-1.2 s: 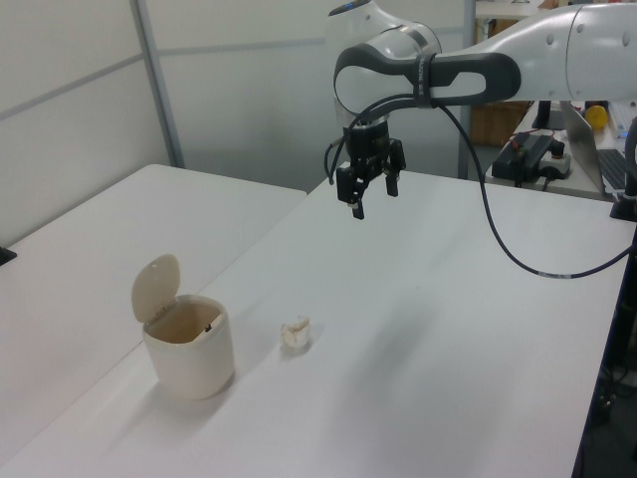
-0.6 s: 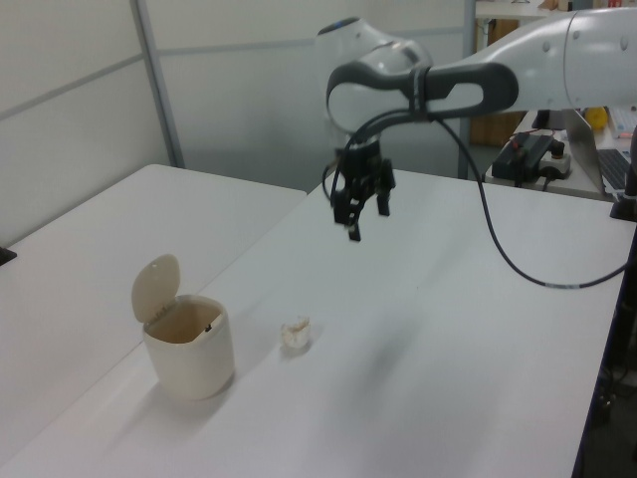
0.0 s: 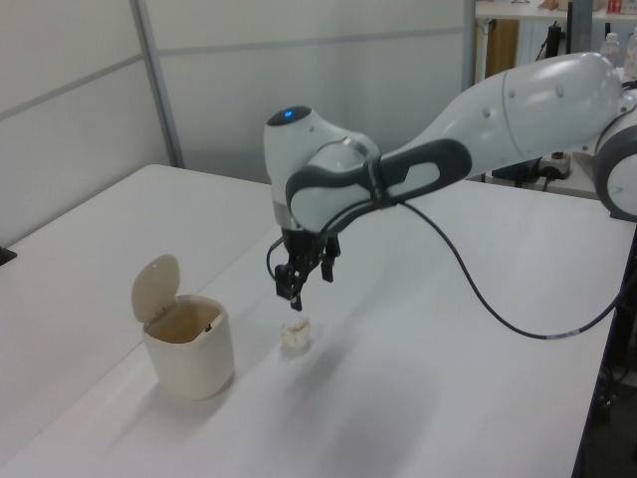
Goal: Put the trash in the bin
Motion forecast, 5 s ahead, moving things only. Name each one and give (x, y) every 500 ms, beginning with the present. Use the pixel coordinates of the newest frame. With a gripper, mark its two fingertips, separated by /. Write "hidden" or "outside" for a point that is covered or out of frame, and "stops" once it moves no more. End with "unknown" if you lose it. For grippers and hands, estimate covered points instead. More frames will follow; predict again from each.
crumpled white paper ball: (296, 334) (296, 334) (296, 334) (296, 333) (290, 312) (273, 281) (237, 285) (204, 314) hidden hidden (193, 344)
gripper: (328, 281)/(299, 307) (316, 305)/(288, 333) (315, 322)/(287, 352) (312, 323)/(289, 349) (303, 327)/(292, 338) (280, 275)/(270, 281) (226, 290)/(214, 294) (218, 311)/(189, 317) (226, 298)/(176, 307) (239, 281)/(190, 292) (317, 258)/(283, 284)

